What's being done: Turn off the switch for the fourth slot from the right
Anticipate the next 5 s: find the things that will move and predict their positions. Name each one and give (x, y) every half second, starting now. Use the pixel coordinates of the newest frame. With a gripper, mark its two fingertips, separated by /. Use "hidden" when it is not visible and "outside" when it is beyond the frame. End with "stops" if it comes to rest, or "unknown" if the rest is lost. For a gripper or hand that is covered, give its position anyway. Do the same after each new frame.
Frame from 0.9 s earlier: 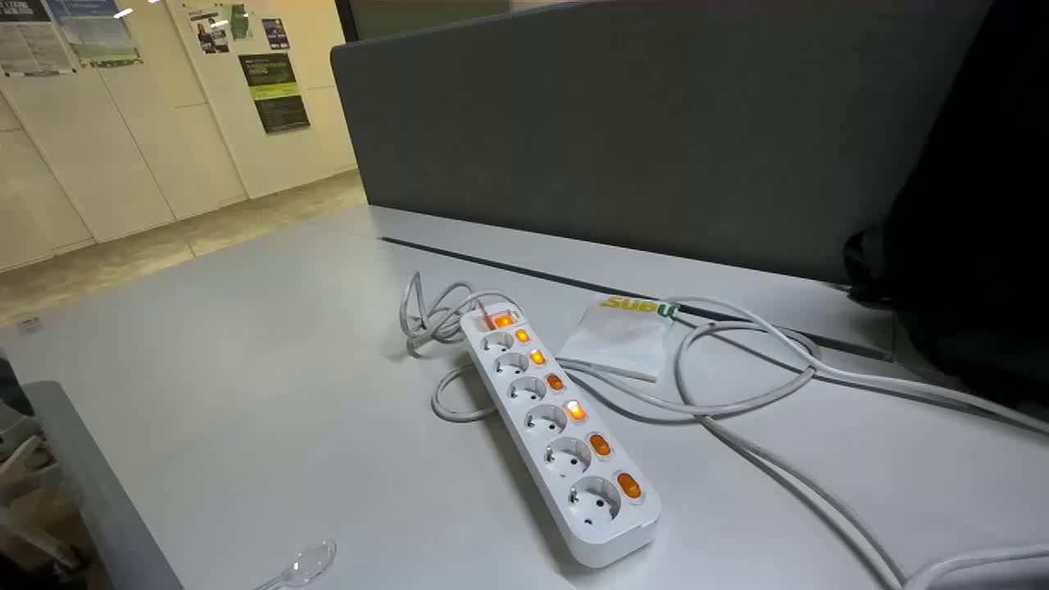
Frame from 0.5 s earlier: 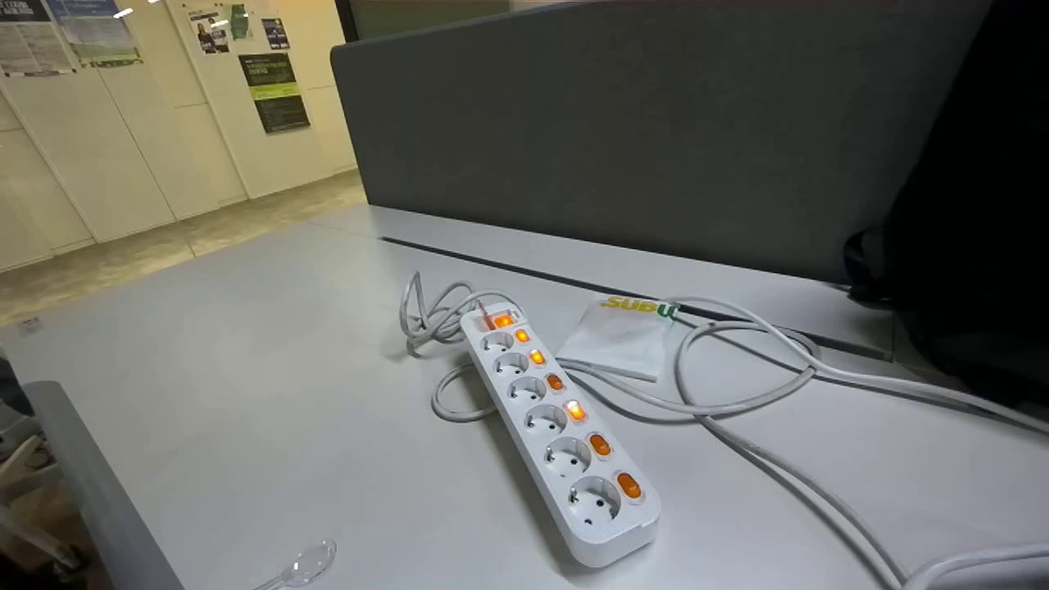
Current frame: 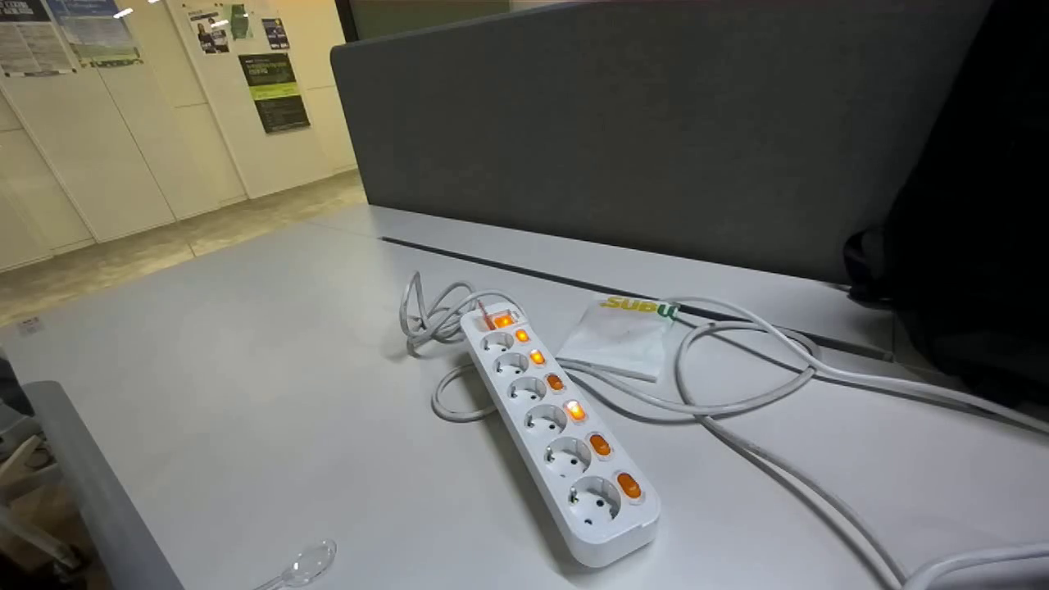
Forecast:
black robot gripper: outside outside outside (232, 35)/(221, 33) (397, 205)/(385, 202) (425, 303)/(419, 298) (480, 294)/(474, 289) (491, 296)/(485, 291) (524, 314)/(518, 309) (555, 339)/(550, 334) (560, 352)/(555, 347)

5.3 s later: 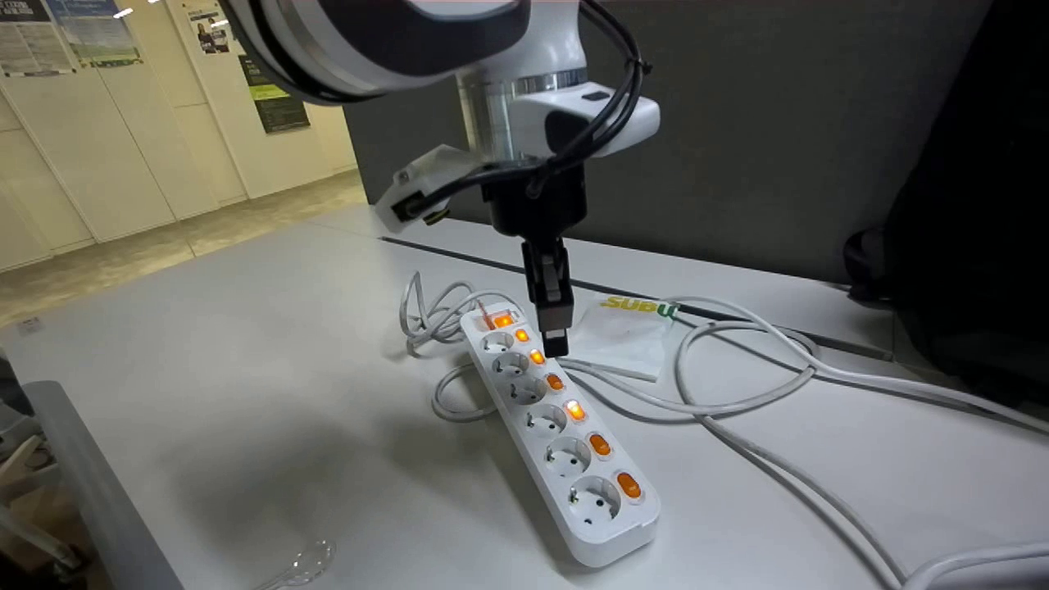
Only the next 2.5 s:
black robot gripper: (557, 356)/(552, 351) (557, 368)/(552, 363) (561, 375)/(556, 370) (567, 382)/(562, 377) stops

